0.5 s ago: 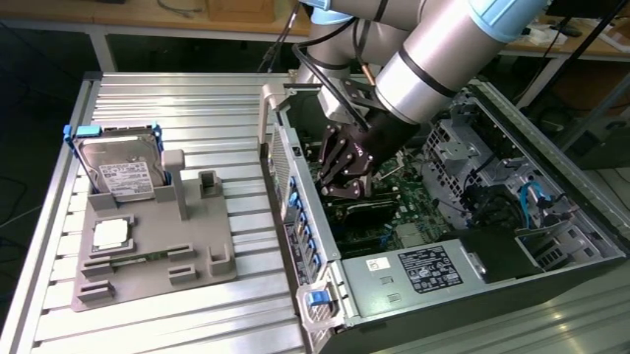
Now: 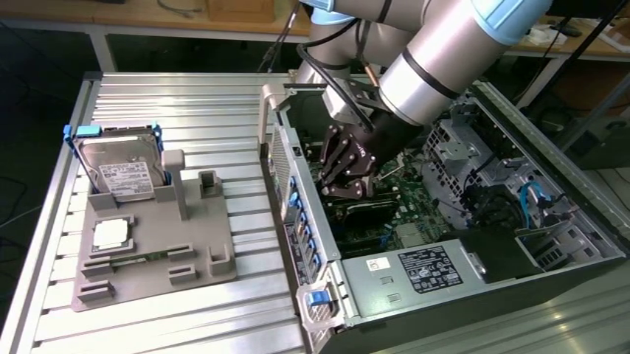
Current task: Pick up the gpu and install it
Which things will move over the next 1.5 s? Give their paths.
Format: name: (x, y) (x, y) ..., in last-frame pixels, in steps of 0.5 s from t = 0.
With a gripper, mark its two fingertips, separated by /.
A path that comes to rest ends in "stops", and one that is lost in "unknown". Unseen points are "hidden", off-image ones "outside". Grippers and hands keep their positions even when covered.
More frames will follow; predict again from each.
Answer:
gripper: (318, 199)/(318, 199) (331, 198)/(332, 198) (332, 193)/(332, 193) (332, 190)/(333, 190)

